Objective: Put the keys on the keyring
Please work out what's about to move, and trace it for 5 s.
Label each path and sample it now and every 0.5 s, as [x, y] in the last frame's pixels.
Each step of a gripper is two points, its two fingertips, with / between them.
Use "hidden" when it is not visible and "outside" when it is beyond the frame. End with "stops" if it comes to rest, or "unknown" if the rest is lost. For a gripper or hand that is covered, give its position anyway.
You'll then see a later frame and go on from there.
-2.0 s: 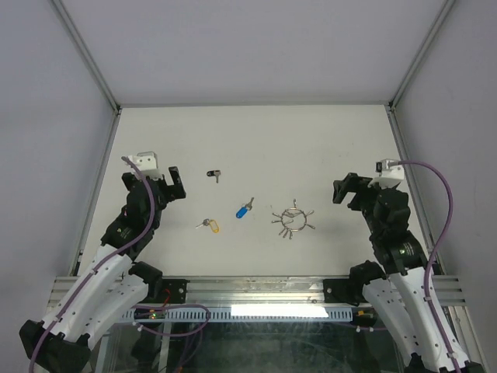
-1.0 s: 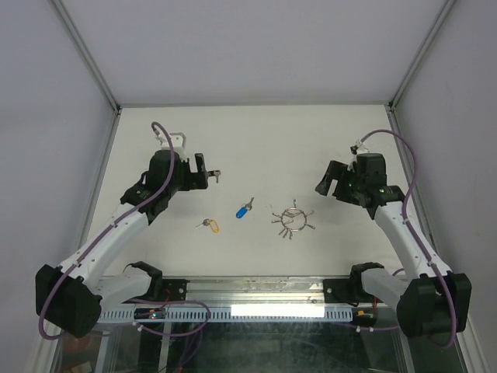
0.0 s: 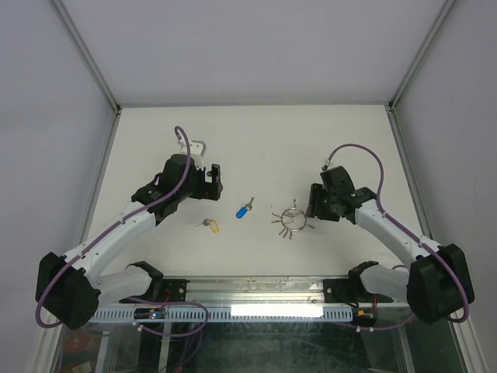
large metal keyring with clips: [294, 220] [294, 220] [294, 220] [294, 220] [293, 221] [294, 223] [298, 217] [292, 204] [276, 187] [279, 176] [279, 176]
robot's left gripper: [195, 183]/[222, 187] [195, 183]/[221, 187] [195, 183]/[221, 188] [195, 184]/[221, 188] [195, 184]/[221, 188] [194, 184]/[221, 188] [192, 173]/[220, 175] [209, 157]/[234, 164] [250, 169]/[271, 188] [268, 156]/[284, 173] [279, 161]/[288, 172]
robot's right gripper: [307, 214]/[320, 216] [305, 221]/[321, 224] [315, 216]/[324, 230] [312, 221]/[317, 233] [311, 223]/[313, 229] [314, 224]/[314, 224] [323, 202]/[323, 202] [302, 185]/[302, 185] [284, 169]/[284, 169] [285, 159]/[285, 159] [287, 156]/[287, 156]

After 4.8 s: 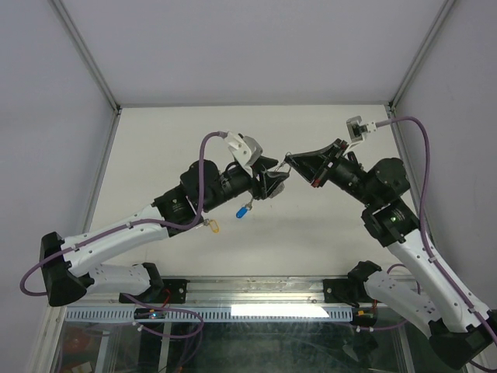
large metal keyring with clips: [280, 176] [279, 176] [277, 175] [280, 173] [272, 180] stops
robot's left gripper: [278, 162]/[288, 173] [281, 157]/[290, 168] [287, 158]/[293, 166] [289, 160]/[290, 161] [274, 162]/[276, 164] [282, 173]/[283, 175] [282, 172]/[283, 174] [284, 172]/[285, 174] [283, 173]/[285, 176] [283, 171]/[287, 177] [286, 174]/[287, 176]
robot's right gripper: [286, 157]/[286, 157] [287, 156]/[287, 156] [287, 156]/[287, 156] [287, 157]/[288, 156] [305, 163]/[315, 152] [287, 164]/[294, 158] [281, 168]/[284, 166] stops

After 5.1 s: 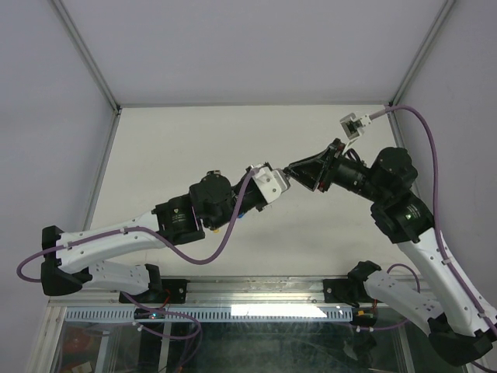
large metal keyring with clips: [273, 181] [273, 181] [268, 179] [254, 179] [246, 185] stops
robot's left gripper: [285, 173]/[287, 175] [283, 172]/[285, 174] [269, 172]/[270, 174] [254, 174]/[255, 176] [246, 175]/[247, 176] stops
robot's right gripper: [285, 168]/[288, 165] [297, 163]/[304, 159] [291, 169]/[301, 169] [264, 199]/[273, 198] [243, 204]/[248, 202] [240, 203]/[245, 200] [241, 206]/[245, 205] [240, 208]/[245, 205] [243, 209]/[247, 206] stops

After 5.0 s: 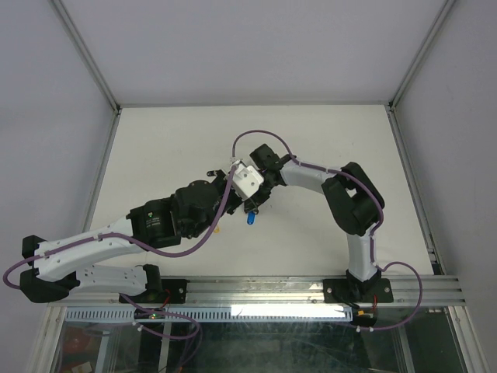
large metal keyring with clips: [247, 188] [250, 188] hidden hidden hidden hidden hidden [241, 187] [251, 193] [263, 201] [266, 207]
key with blue tag: [252, 214] [252, 214] [252, 214] [252, 214] [252, 214] [252, 216] [254, 218] [265, 185] [273, 173] [278, 183] [277, 196]
robot's left gripper: [245, 177]/[246, 178] [246, 177]/[247, 179] [246, 178]/[248, 179] [247, 178]/[248, 180] [247, 178]/[248, 180] [247, 178]/[248, 180] [246, 179]/[248, 180] [245, 177]/[246, 179] [258, 180]/[259, 182] [272, 195]/[272, 197] [275, 201]/[275, 204]
robot's right gripper: [246, 211]/[248, 209] [245, 207]/[249, 204] [248, 209]/[251, 206] [248, 209]/[251, 207] [249, 209]/[252, 206] [250, 210]/[251, 209] [252, 210]/[252, 210] [264, 178]/[264, 178] [274, 164]/[274, 164] [277, 173]/[277, 173] [275, 187]/[275, 187]

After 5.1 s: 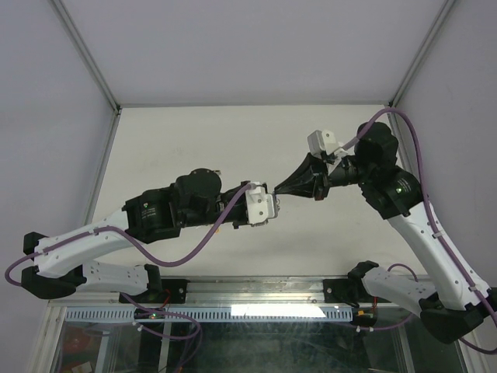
large metal keyring with clips: [266, 208] [266, 210] [267, 211] [267, 213] [267, 214] [269, 208] [262, 195] [258, 193] stops
key with blue tag: [276, 200] [276, 204] [279, 208] [282, 212] [286, 216] hidden hidden [260, 187] [261, 189] [264, 190] [264, 192]
robot's left gripper: [274, 203]/[275, 206] [273, 205]/[274, 207] [275, 206]/[275, 209] [275, 207]/[276, 209] [275, 206]/[275, 209] [273, 200]/[274, 203] [261, 181]/[262, 183] [255, 182]/[256, 184] [256, 179]/[257, 181] [260, 182]/[261, 184] [260, 182]/[261, 184]
robot's right gripper: [275, 190]/[275, 190] [275, 197]/[275, 197] [275, 201]/[275, 201] [277, 205]/[277, 205] [280, 208]/[280, 208] [281, 204]/[281, 204] [288, 187]/[288, 187] [285, 184]/[286, 178] [272, 175]/[275, 168] [261, 177]/[263, 174] [257, 178]/[257, 177]

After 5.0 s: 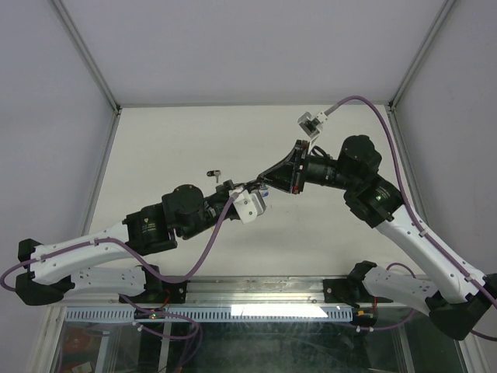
large metal keyring with clips: [257, 190] [258, 188] [260, 186] [262, 182] [260, 180] [266, 184] [270, 196] [268, 207] [266, 214] [268, 205] [269, 200]
key with blue tag: [264, 192] [265, 189] [268, 183] [263, 183] [268, 183] [271, 188] [281, 200] [283, 208] [282, 219] [296, 221] [301, 218]
robot's left gripper: [260, 182]/[261, 184] [258, 175]/[263, 187] [254, 176]/[262, 191] [256, 181]/[260, 188] [254, 184]/[255, 185] [255, 190]/[256, 191] [260, 199]/[261, 201] [261, 208]/[261, 210] [260, 207]/[261, 209] [252, 192]/[258, 208] [240, 197]/[249, 213]
robot's right gripper: [257, 178]/[258, 177] [259, 176]/[259, 176] [267, 168]/[267, 168] [269, 165]/[269, 165] [273, 165]/[273, 165] [281, 167]/[288, 161] [280, 193]/[285, 178] [268, 205]/[268, 194] [269, 205]/[269, 205] [273, 200]/[273, 200] [280, 192]/[280, 192]

